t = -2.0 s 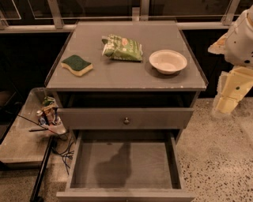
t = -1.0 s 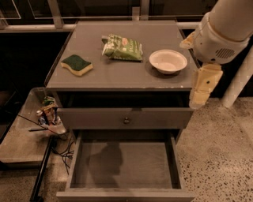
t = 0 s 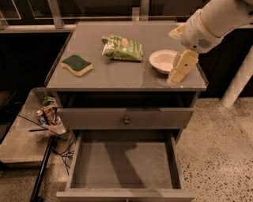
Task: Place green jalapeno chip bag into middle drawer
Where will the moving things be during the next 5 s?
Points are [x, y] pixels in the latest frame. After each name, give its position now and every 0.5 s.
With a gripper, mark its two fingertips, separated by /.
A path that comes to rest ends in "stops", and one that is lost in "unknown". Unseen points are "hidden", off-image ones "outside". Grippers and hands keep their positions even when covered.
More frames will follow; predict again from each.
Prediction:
yellow-fingered robot gripper: [171, 83]/[170, 34] [164, 79]/[161, 29] [157, 75]/[153, 24] [144, 62]/[142, 13] [134, 56]/[133, 9] [126, 56]/[128, 14] [120, 56]/[129, 20] [117, 58]/[130, 27] [115, 60]/[131, 31] [115, 64]/[129, 36] [116, 64]/[126, 40]

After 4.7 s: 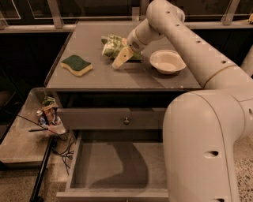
green jalapeno chip bag: [122, 49] [121, 49] [120, 50] [120, 49] [122, 49] [127, 48] [131, 47] [137, 50] [145, 63] [150, 76] [149, 89]
yellow-fingered robot gripper: [115, 66]/[128, 38] [117, 62]/[125, 42] [118, 59]/[123, 45] [119, 57]/[123, 47] [122, 56]/[125, 46] [127, 54]/[131, 44] [132, 52]/[137, 42] [139, 55]/[144, 45] [148, 69]/[152, 57] [153, 83]/[158, 70] [152, 96]/[156, 84]

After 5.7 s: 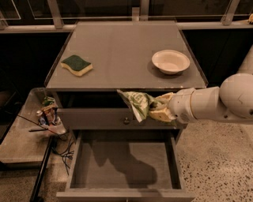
green jalapeno chip bag: [147, 108] [137, 129] [129, 149] [128, 154] [130, 153] [131, 151] [131, 150] [131, 151] [133, 151] [135, 152] [134, 154]
yellow-fingered robot gripper: [149, 114]/[154, 102] [140, 135]/[144, 124] [132, 153]/[135, 142] [131, 159]/[134, 148] [132, 159]/[135, 148] [134, 157]/[137, 147] [133, 157]/[136, 147] [134, 157]/[137, 147] [135, 157]/[138, 148] [137, 158]/[139, 149] [136, 159]/[139, 150]

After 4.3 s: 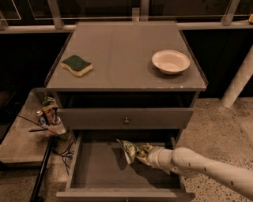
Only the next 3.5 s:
green jalapeno chip bag: [135, 151] [134, 154] [133, 156] [132, 158] [132, 159] [130, 163] [130, 164] [130, 165]
yellow-fingered robot gripper: [137, 157]/[140, 148] [136, 159]/[139, 150] [136, 161]/[138, 151] [135, 162]/[138, 153] [135, 163]/[138, 154] [133, 168]/[136, 154] [133, 174]/[140, 149] [132, 178]/[145, 144]

